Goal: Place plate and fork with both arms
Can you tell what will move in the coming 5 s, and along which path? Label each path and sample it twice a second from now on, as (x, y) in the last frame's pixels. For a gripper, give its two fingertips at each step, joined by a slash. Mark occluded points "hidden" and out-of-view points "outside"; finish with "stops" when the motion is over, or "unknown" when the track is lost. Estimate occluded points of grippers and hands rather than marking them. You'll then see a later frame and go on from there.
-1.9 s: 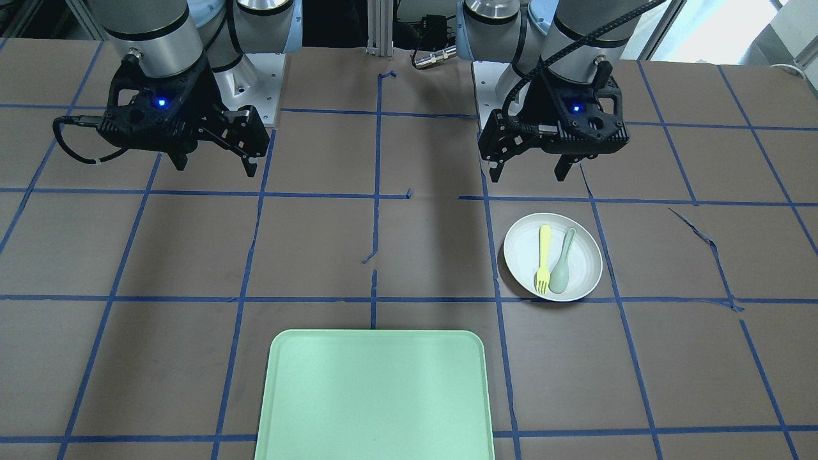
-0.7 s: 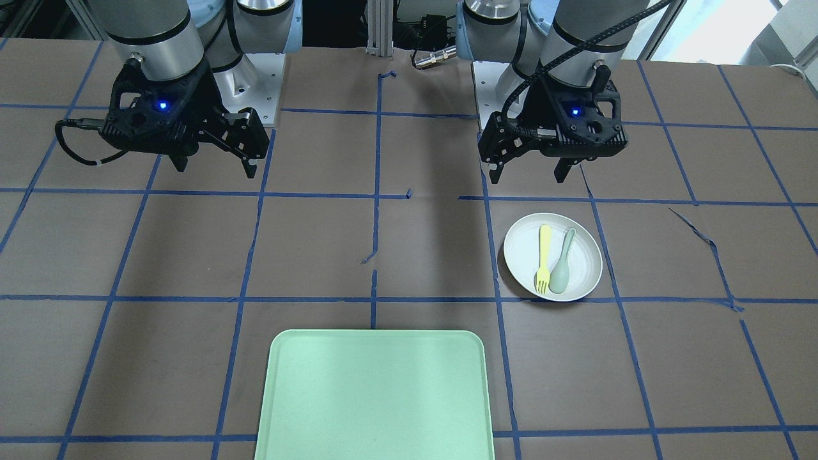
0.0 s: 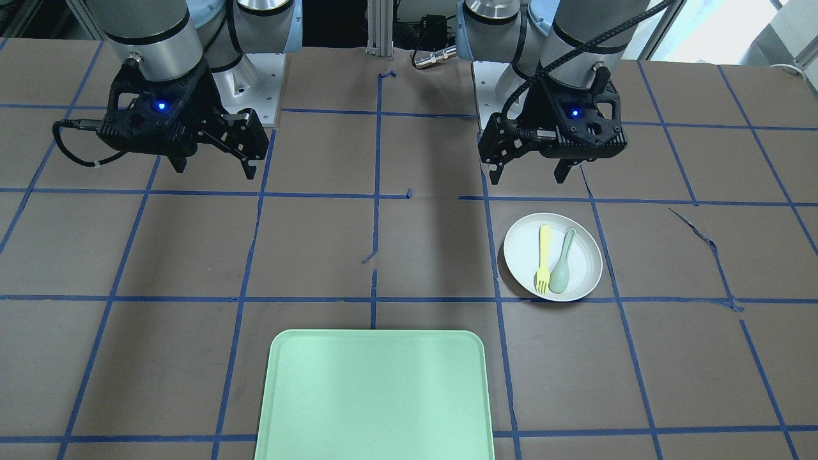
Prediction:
white round plate: (552, 257) (552, 257) (552, 257) (552, 257) (551, 258) (541, 269) (521, 286) (465, 326) (409, 366) (361, 400) (350, 399)
yellow plastic fork: (543, 258) (543, 258) (543, 258) (543, 258) (542, 260) (532, 270) (513, 287) (458, 329) (403, 371) (356, 405) (345, 403)
pale green spoon: (562, 262) (562, 262) (562, 262) (562, 262) (561, 263) (553, 272) (534, 287) (480, 328) (425, 369) (378, 402) (367, 400)
robot's left gripper: (554, 180)/(495, 181) (555, 179)/(496, 180) (579, 200)/(523, 200) (610, 242)/(569, 238) (611, 257)/(580, 254) (593, 263)/(589, 263) (572, 283)/(570, 283) (504, 333)/(502, 333) (440, 383)/(438, 384) (414, 390)/(412, 390) (405, 389)/(403, 389)

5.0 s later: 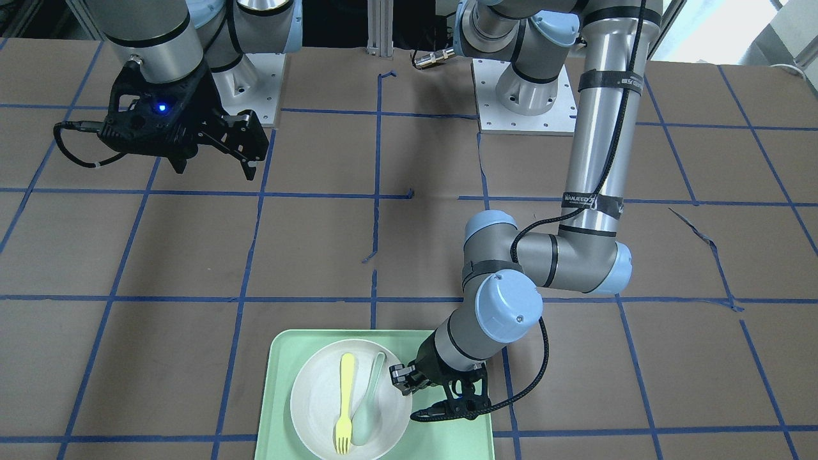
robot's left gripper: (405, 389)/(403, 389) (420, 388)/(399, 390) (473, 376)/(424, 381) (514, 312)/(455, 315) (532, 197)/(468, 194) (534, 170)/(472, 167) (533, 171)/(472, 169) stops
robot's right gripper: (250, 178)/(187, 172) (250, 178)/(186, 172) (250, 178)/(187, 172) (250, 179)/(186, 173) (247, 182)/(183, 175) (245, 186)/(180, 179) (278, 274)/(217, 268) (339, 376)/(285, 373) (357, 388)/(313, 386) (361, 382)/(329, 381) (356, 380)/(334, 380)

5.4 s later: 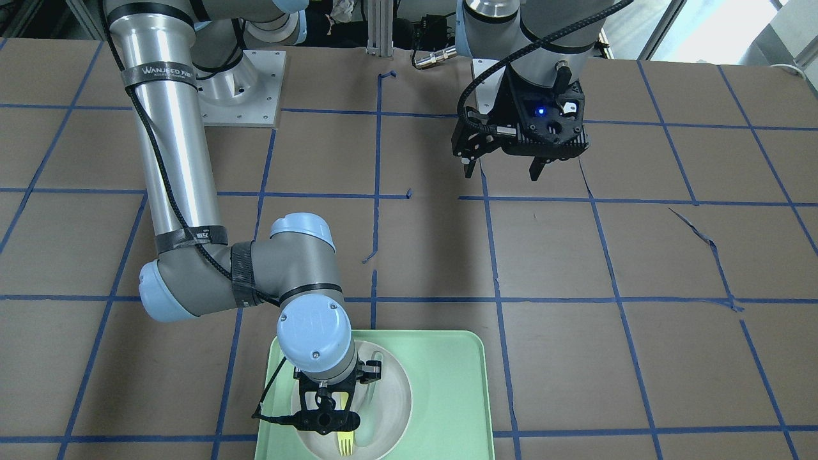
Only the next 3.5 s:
yellow plastic fork: (345, 405) (339, 407) (291, 411) (280, 409) stops
robot's right gripper: (354, 380)/(336, 380) (350, 381)/(337, 381) (302, 382)/(289, 383) (288, 378)/(275, 378) (297, 378)/(266, 378) (293, 348)/(236, 349) (268, 237)/(202, 234) (260, 179)/(196, 174)

